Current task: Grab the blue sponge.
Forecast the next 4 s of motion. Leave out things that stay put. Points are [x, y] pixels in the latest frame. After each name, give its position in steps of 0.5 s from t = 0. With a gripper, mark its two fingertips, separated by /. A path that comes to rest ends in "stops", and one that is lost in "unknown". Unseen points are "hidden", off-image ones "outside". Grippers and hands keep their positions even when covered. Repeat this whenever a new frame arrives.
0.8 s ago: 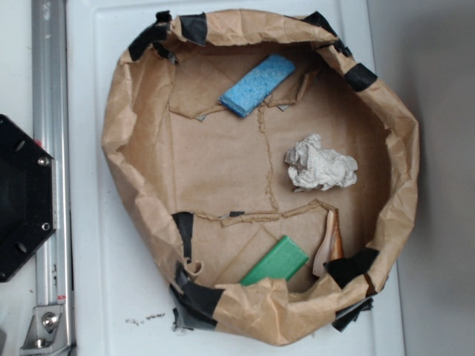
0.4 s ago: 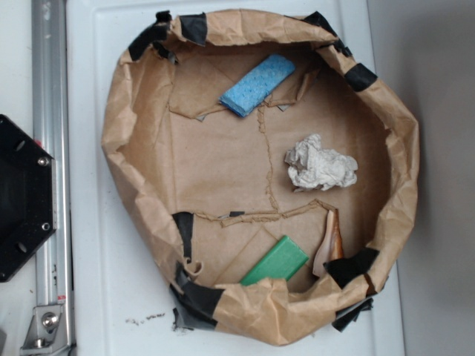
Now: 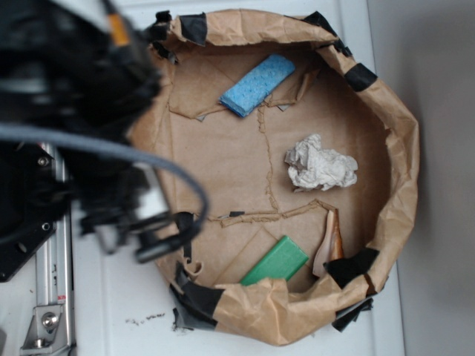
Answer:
black robot gripper: [74, 178]/[141, 182] [197, 113]/[243, 157] [235, 76]/[276, 132] [238, 67]/[275, 120] [241, 58]/[275, 108] [245, 67]/[268, 101] [247, 76]/[263, 100] [255, 112]/[266, 139] [272, 168]/[272, 199]

